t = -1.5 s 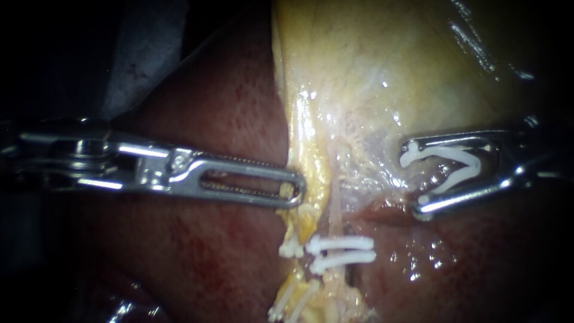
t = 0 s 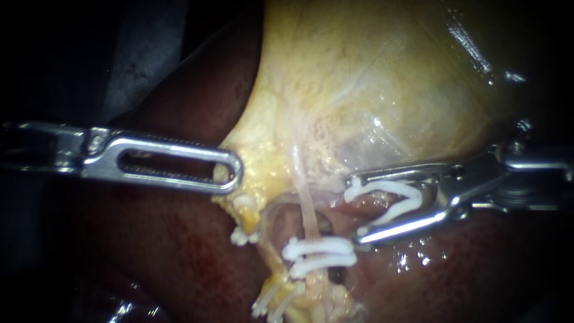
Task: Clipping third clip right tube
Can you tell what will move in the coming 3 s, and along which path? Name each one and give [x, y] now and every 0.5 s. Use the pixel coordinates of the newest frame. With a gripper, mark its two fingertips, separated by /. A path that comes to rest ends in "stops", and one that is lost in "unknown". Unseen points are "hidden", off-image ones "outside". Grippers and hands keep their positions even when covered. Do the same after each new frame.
white surgical clip: [384, 203] [360, 207] [336, 213] [321, 212] [313, 205] [315, 193] [323, 177]
right gripper: [347, 179]/[356, 240] [324, 186]/[332, 242] [299, 194]/[306, 245] [286, 195]/[291, 243] [280, 192]/[284, 236] [281, 186]/[283, 218] [286, 179]/[285, 193]

